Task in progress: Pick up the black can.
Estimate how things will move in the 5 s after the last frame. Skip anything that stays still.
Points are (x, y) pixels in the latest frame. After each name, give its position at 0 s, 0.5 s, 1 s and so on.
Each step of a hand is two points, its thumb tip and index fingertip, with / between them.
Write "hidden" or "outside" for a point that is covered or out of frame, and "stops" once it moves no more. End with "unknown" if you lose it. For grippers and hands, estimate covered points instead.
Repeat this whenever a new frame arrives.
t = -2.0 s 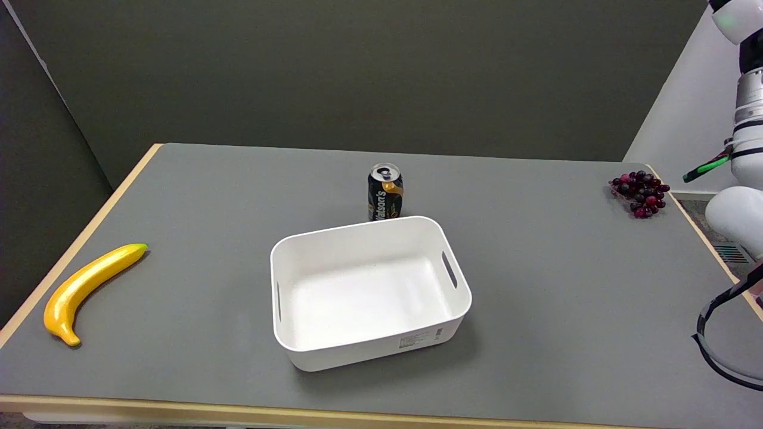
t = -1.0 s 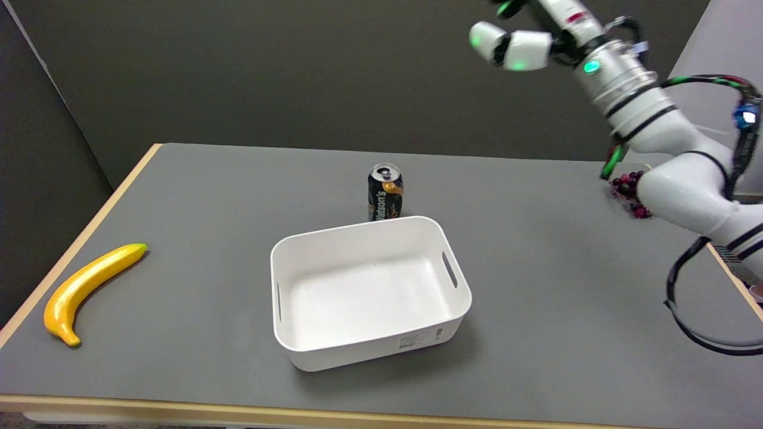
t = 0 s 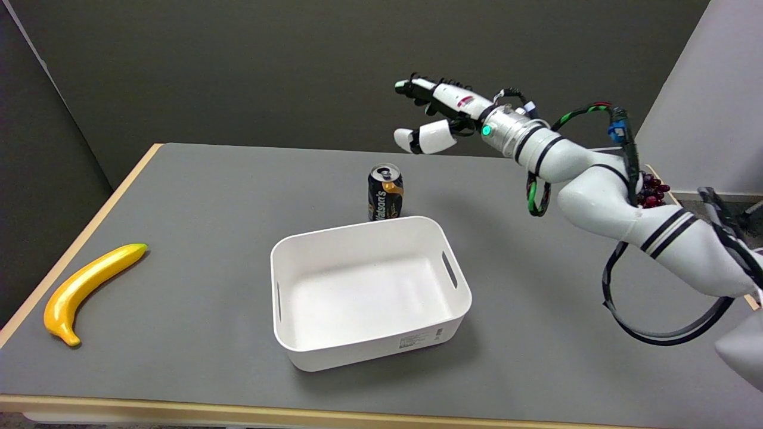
black can: (385, 194) (385, 194) (385, 194) (385, 194) (385, 194) (383, 195) (382, 195) (387, 203) (393, 213) stops
white five-fingered robot hand: (396, 135)/(397, 87) (382, 158)/(387, 115) (373, 176)/(379, 138) (370, 184)/(374, 152) (366, 188)/(369, 159) (362, 189)/(365, 166) (358, 190)/(361, 173) (358, 184)/(359, 169) (359, 175)/(357, 162) (363, 176)/(362, 152) (368, 181)/(368, 148)

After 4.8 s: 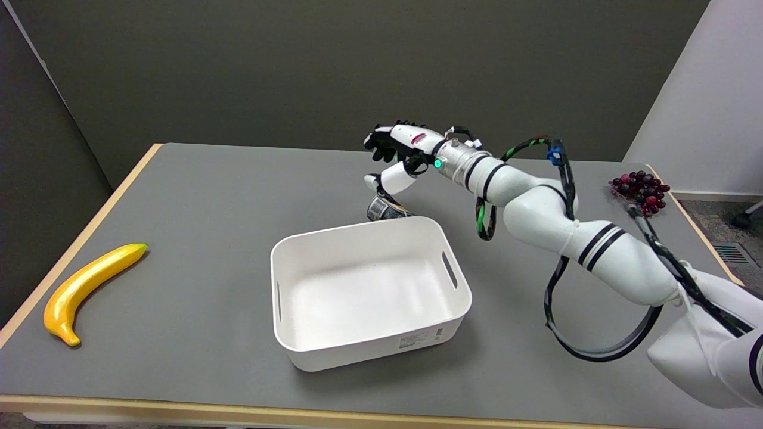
white five-fingered robot hand: (366, 179)/(366, 145) (371, 185)/(372, 152) (376, 192)/(378, 159) (375, 203)/(379, 172) (373, 207)/(379, 179) (376, 208)/(382, 180) (382, 211)/(386, 179) (383, 204)/(386, 174) (381, 204)/(386, 175) (382, 210)/(388, 183) (385, 214)/(388, 187)

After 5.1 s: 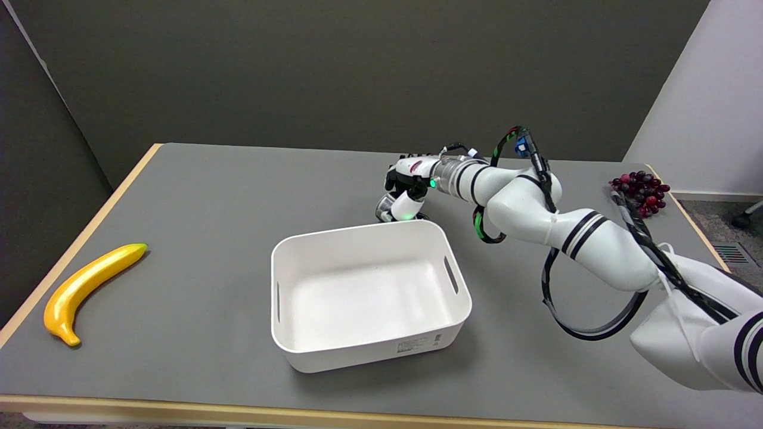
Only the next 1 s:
robot's hand: (408, 197) (409, 196) (405, 177)

